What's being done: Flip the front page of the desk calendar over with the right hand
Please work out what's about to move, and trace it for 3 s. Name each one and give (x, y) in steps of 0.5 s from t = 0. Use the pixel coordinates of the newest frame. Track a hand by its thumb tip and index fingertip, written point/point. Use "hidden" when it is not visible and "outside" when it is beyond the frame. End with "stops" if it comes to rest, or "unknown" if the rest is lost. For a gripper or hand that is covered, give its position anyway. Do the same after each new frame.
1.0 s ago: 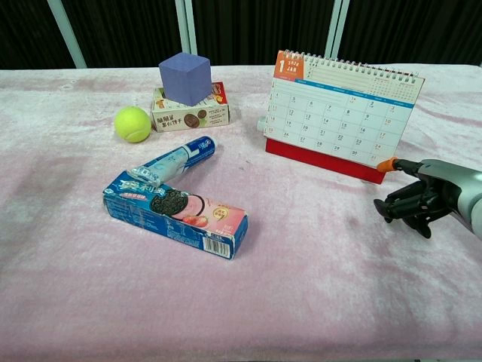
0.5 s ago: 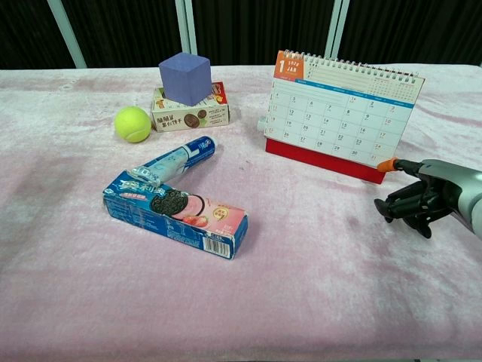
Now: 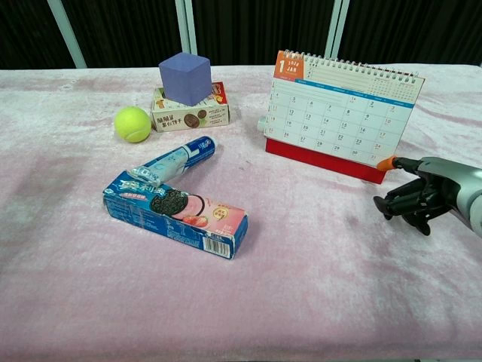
January calendar page: (339, 109) (335, 106) (326, 93) (359, 18) (360, 35) hidden hidden
five-fingered robot hand: (378, 167)/(375, 198) (364, 162)/(364, 188) (344, 146)/(347, 168) (363, 9)/(368, 40) (395, 2)/(403, 9) (408, 56)/(419, 79) (441, 13)/(474, 41)

